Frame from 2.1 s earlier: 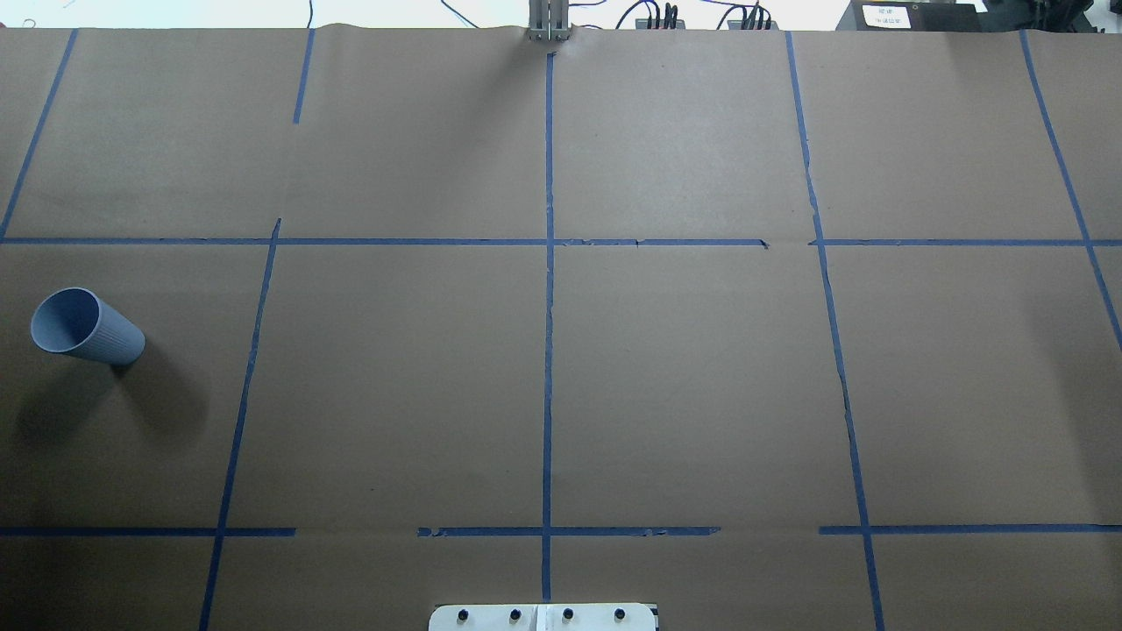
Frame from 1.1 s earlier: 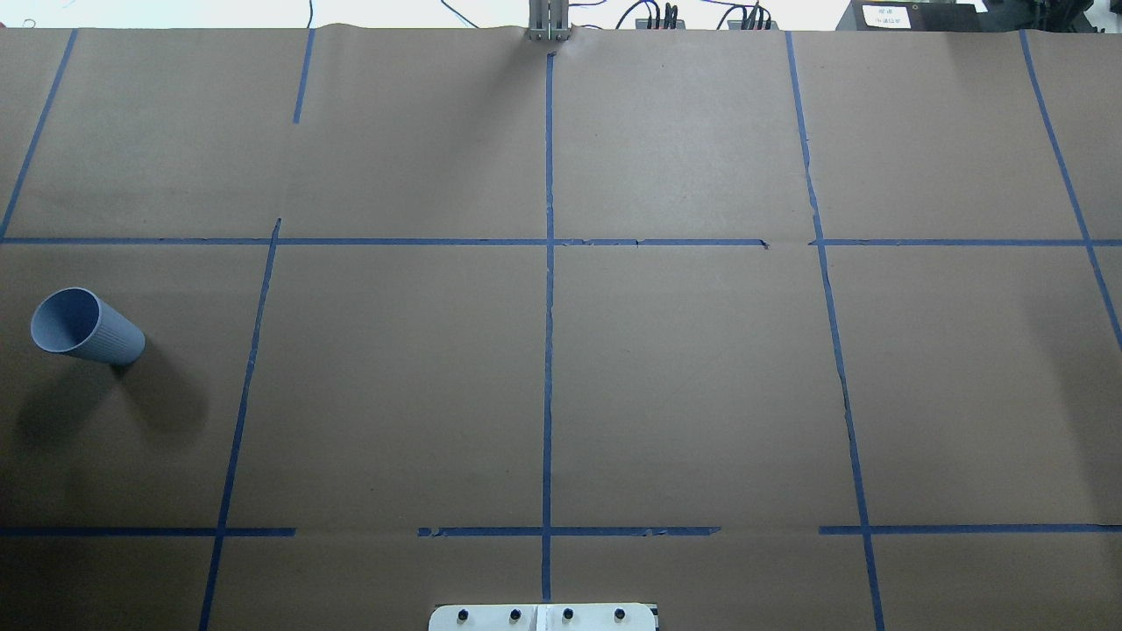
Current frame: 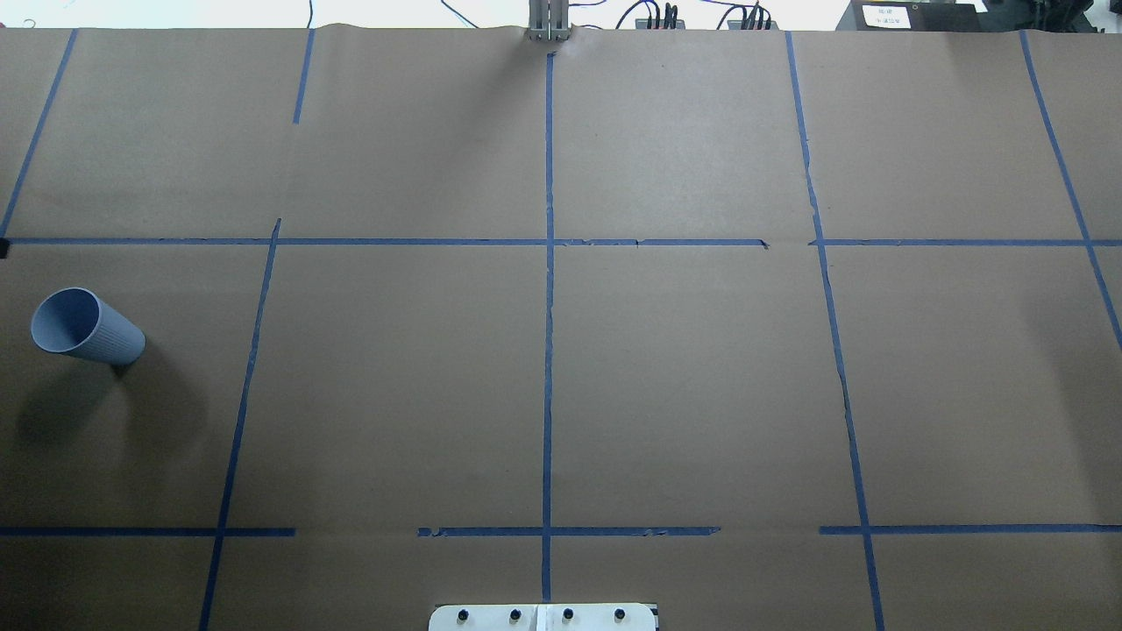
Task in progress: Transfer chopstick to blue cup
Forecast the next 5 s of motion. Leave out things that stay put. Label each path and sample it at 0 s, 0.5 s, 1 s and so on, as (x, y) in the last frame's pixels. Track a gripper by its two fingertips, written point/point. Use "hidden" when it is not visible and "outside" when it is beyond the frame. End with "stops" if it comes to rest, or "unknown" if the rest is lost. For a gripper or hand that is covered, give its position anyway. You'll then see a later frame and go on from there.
blue cup: (88, 328) (88, 328) (88, 328) (91, 325) (190, 318) (331, 308) (465, 301) (554, 310) (556, 322) stops
robot's left gripper: outside/(20, 257) (10, 301)/(75, 304) (31, 329)/(91, 334) (69, 333)/(92, 334) (117, 314)/(120, 314) (271, 286)/(274, 286) (452, 312)/(455, 311) (531, 321)/(534, 320) (532, 333)/(535, 333) (528, 340)/(534, 339) (485, 318)/(549, 308)

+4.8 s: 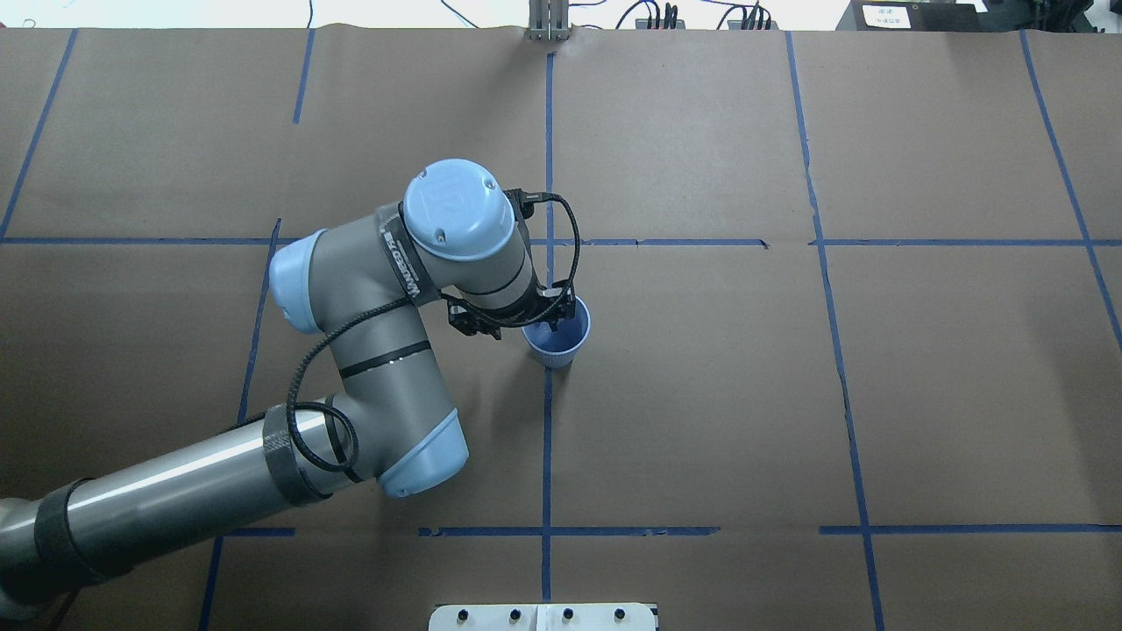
robot's left gripper: (506, 332)/(552, 324) (398, 286)/(470, 284) (171, 235)/(238, 250) outside outside outside outside stops

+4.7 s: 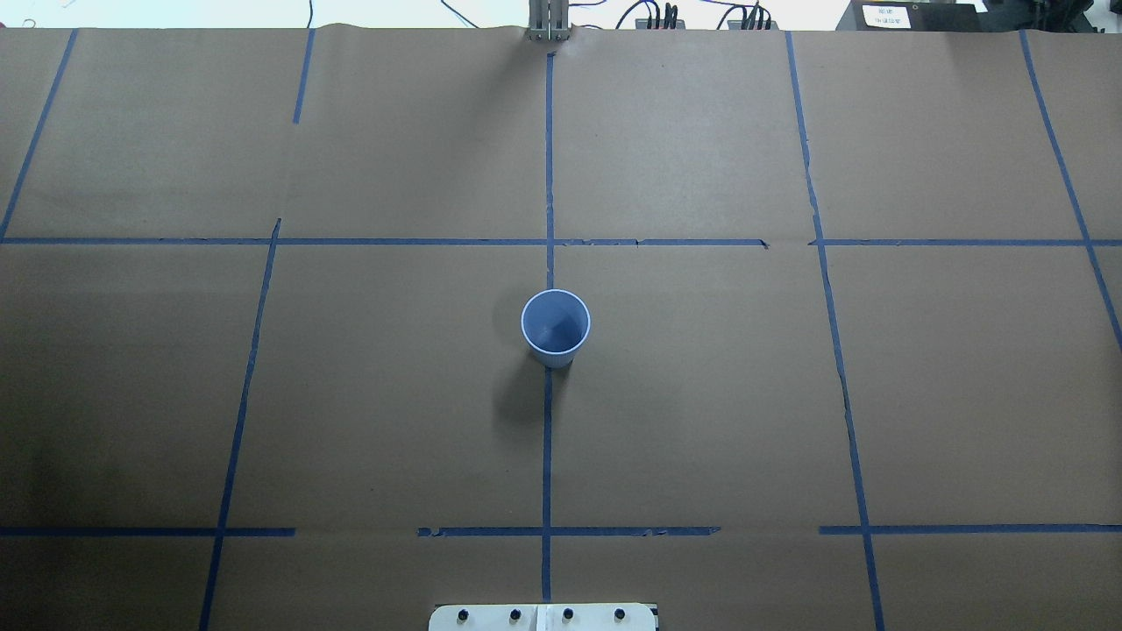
pink chopstick: hidden hidden (1104, 217) (1010, 220) (826, 224) (646, 217) (587, 244) (575, 277) (576, 294) stops
robot's right gripper: outside outside outside (1013, 142)/(1019, 143) (790, 163)/(797, 165) (645, 152)/(652, 155) (603, 188)/(610, 191) (591, 227)/(598, 230) (591, 243)/(598, 246) (587, 248)/(598, 252) (572, 219)/(632, 239)

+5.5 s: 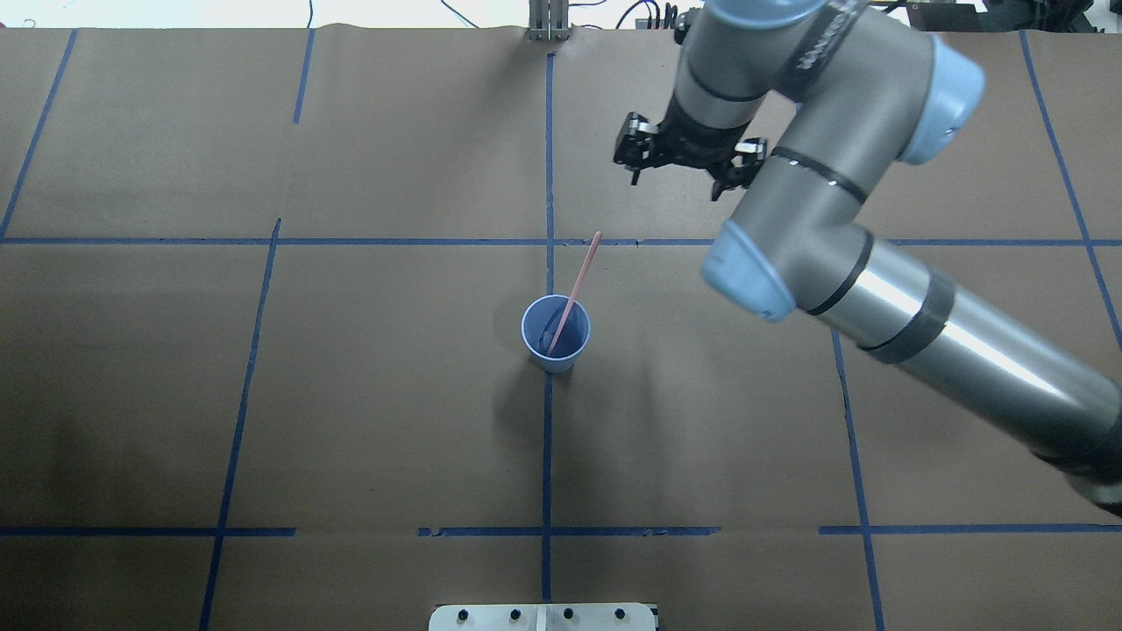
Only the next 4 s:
robot's right gripper: (638, 179)/(710, 194) (788, 147)/(859, 149) (1006, 163)/(1073, 152) outside outside outside stops

